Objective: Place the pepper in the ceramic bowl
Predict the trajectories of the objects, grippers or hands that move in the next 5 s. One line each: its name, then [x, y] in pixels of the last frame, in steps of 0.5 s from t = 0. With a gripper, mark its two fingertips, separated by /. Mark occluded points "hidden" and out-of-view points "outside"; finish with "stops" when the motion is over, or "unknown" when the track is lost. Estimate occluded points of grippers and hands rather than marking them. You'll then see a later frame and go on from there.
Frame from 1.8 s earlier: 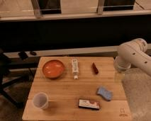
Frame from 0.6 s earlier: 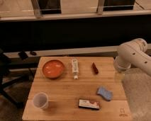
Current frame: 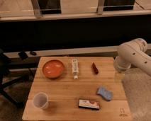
robot's right gripper: [116, 87]/[112, 70] [114, 86]/[109, 70] [108, 85]/[103, 69] [105, 84]/[99, 69] [104, 83]/[98, 68] [104, 81]/[97, 67] [103, 80]/[95, 67] [103, 79]/[95, 66] [103, 78]/[95, 66] [102, 78]/[94, 66] [102, 77]/[93, 66]

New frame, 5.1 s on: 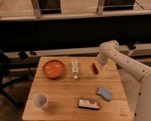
robot's right gripper: [102, 77]/[93, 66] [102, 77]/[93, 66] [102, 77]/[93, 67] [102, 77]/[93, 68] [102, 78]/[92, 69] [102, 79]/[92, 70] [102, 80]/[92, 70] [100, 79]/[91, 71] [100, 80]/[90, 71] stops

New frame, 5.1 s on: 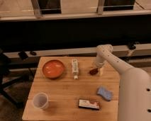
dark red pepper: [94, 71] [94, 71] [94, 71] [92, 71] [88, 68] [82, 67] [76, 66] [67, 65] [63, 65] [61, 65] [59, 65]
robot's right gripper: [99, 81]/[90, 72] [98, 80]/[91, 73] [98, 79]/[91, 73] [94, 76]/[92, 75] [89, 72]/[88, 72] [83, 70]/[82, 70] [77, 70]/[76, 69] [69, 69]/[68, 68] [65, 68]/[64, 68] [62, 68]/[61, 67] [60, 68]/[59, 67]

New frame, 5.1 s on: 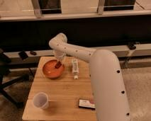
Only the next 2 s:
dark red pepper: [58, 65] [58, 65] [58, 66] [57, 67] [57, 68]
robot's right gripper: [60, 68]/[59, 67] [60, 69]/[59, 68] [61, 70]/[56, 67] [64, 72]/[53, 66] [64, 73]/[52, 66]

